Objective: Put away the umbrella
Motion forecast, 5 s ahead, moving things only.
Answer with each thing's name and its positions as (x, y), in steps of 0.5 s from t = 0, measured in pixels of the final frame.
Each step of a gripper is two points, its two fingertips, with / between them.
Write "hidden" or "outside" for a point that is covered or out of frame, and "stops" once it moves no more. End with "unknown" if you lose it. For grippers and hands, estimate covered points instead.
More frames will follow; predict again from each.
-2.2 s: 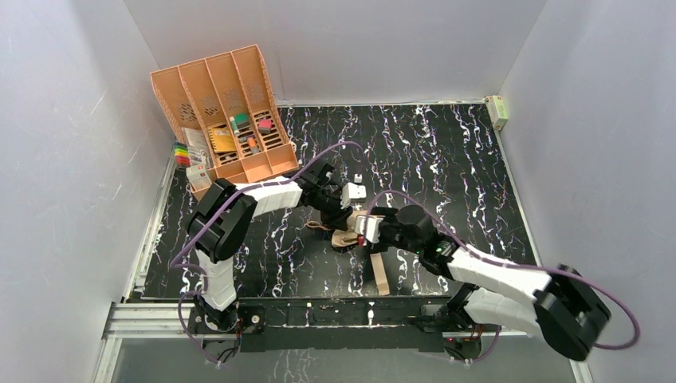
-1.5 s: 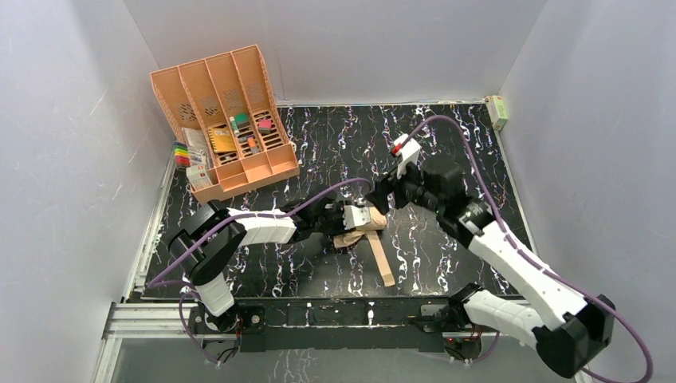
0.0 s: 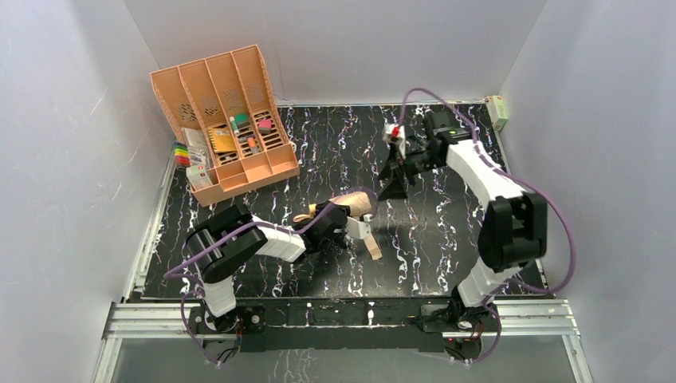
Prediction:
beige folded umbrella: (342, 208) (352, 216) (353, 216) (353, 216) (353, 216) (353, 216) (353, 216) (353, 216) (350, 219) stops
robot's left gripper: (330, 207)/(331, 214) (342, 213)/(342, 220) (342, 213)/(342, 220) (342, 213)/(342, 220) (342, 213)/(342, 221) (342, 213)/(342, 221) (342, 213)/(342, 220) (339, 216)/(344, 237) (304, 195)/(327, 217) (331, 195)/(344, 218) (338, 201)/(347, 221)
robot's right gripper: (378, 197)/(379, 177) (396, 148)/(406, 122) (367, 195)/(371, 173) (362, 204)/(363, 182) (359, 199)/(357, 175) (364, 221)/(363, 200) (367, 220)/(367, 211) stops

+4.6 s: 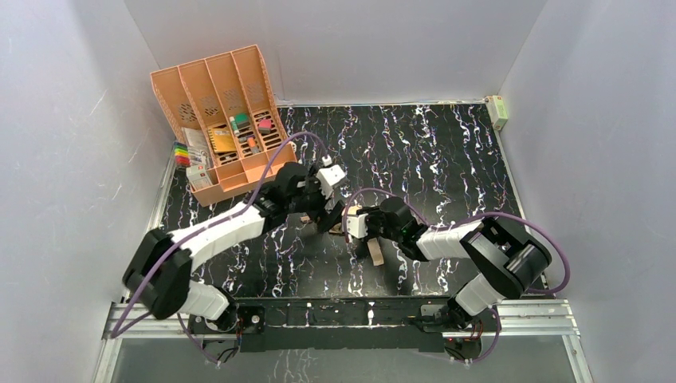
robot's left gripper: (328, 194)/(343, 218) (336, 202)/(345, 223) (342, 215)/(346, 230) stops
robot's right gripper: (363, 219)/(363, 209) (362, 219)/(363, 209) (362, 220)/(363, 210) (363, 222)/(364, 212) (364, 225)/(380, 201) (374, 229)/(395, 225) (379, 244)/(401, 247) (380, 239)/(392, 241) (375, 240)/(391, 242) (375, 246)/(388, 245) (382, 247)/(382, 247)

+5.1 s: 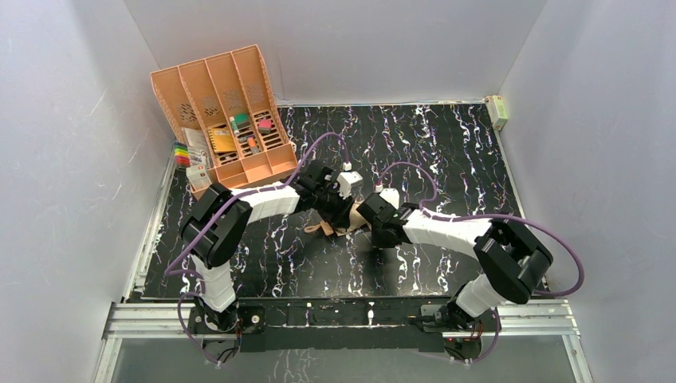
robot's left gripper: (342, 218)/(346, 224) (342, 216)/(347, 222) (342, 218)/(348, 225) (334, 207)/(341, 214) (335, 204)/(339, 213) (336, 208)/(339, 216) (337, 213)/(339, 220) (338, 213)/(339, 221) (338, 214)/(339, 222) (335, 214)/(341, 230) (310, 198)/(331, 220)
robot's right gripper: (382, 247)/(382, 247) (366, 253)/(366, 253) (370, 257)/(370, 257) (387, 239)/(406, 244) (398, 174)/(423, 175) (375, 164)/(393, 149) (360, 198)/(365, 176) (359, 218)/(359, 196) (359, 215)/(359, 200) stops

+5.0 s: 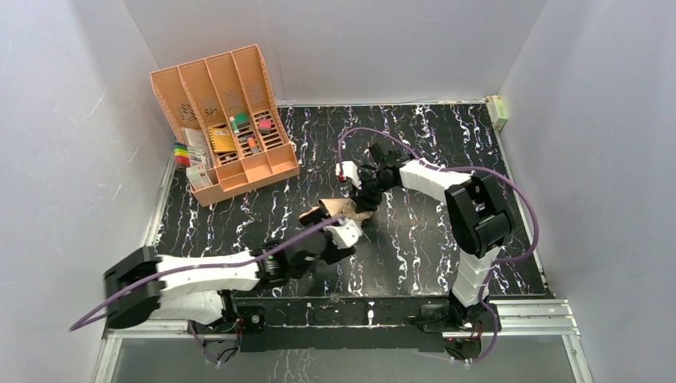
robot's left gripper: (325, 212)/(341, 236) (304, 189)/(322, 207) (322, 187)/(333, 202) (333, 201)/(341, 214) (334, 208)/(341, 217) (334, 209)/(342, 217) (333, 208)/(343, 216) (333, 209)/(340, 215) (334, 212)/(337, 215) stops
robot's right gripper: (357, 210)/(357, 198) (358, 209)/(359, 197) (358, 209)/(358, 196) (358, 209)/(358, 196) (358, 209)/(358, 196) (357, 209)/(358, 196) (357, 209)/(358, 196) (357, 209)/(358, 196) (358, 208)/(361, 189) (367, 198)/(383, 185) (380, 220)/(396, 230)

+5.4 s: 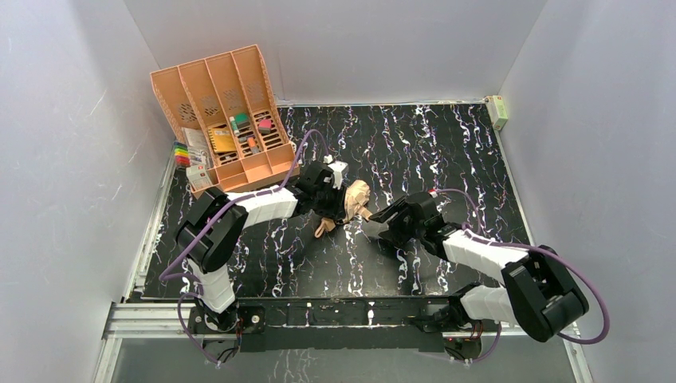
beige folded umbrella: (346, 205) (346, 205) (346, 205) (346, 205) (346, 205) (350, 207) (356, 209) (359, 211) (362, 214) stops
robot's left gripper: (336, 214)/(342, 216) (337, 214)/(342, 216) (336, 214)/(342, 216) (336, 214)/(342, 216) (337, 214)/(342, 216) (337, 214)/(343, 216) (345, 217)/(351, 220) (348, 218)/(354, 222) stops
robot's right gripper: (372, 216)/(381, 232) (367, 215)/(372, 228) (365, 213)/(367, 223) (369, 208)/(370, 217) (369, 209)/(370, 213) (372, 212)/(372, 212) (380, 212)/(380, 212) (381, 204)/(381, 204) (377, 197)/(377, 197) (370, 192)/(370, 194) (369, 190)/(369, 192)

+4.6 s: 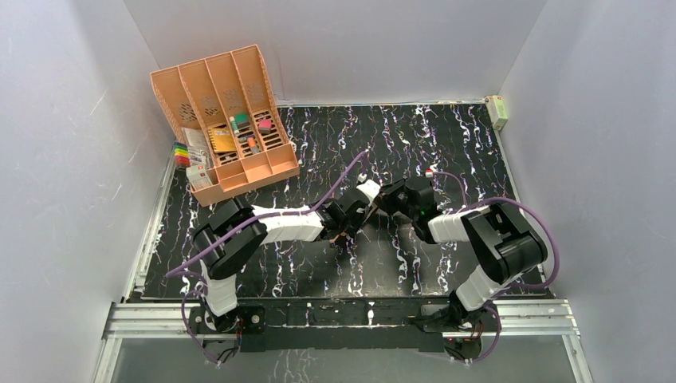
robot's left gripper: (350, 221)/(356, 225) (356, 229)/(361, 234) (357, 232)/(362, 236) (356, 230)/(360, 235) (345, 215)/(356, 232) (310, 216)/(323, 222) (316, 237)/(316, 237) (334, 240)/(334, 240) (343, 230)/(343, 230) (301, 206)/(324, 213) (262, 212)/(292, 210)
robot's right gripper: (368, 189)/(369, 191) (370, 191)/(371, 194) (368, 200)/(370, 202) (389, 196)/(392, 198) (407, 197)/(416, 200) (406, 205)/(415, 206) (402, 215)/(402, 215) (394, 220)/(394, 220) (378, 220)/(378, 220) (398, 189)/(411, 188) (418, 185)/(450, 185)

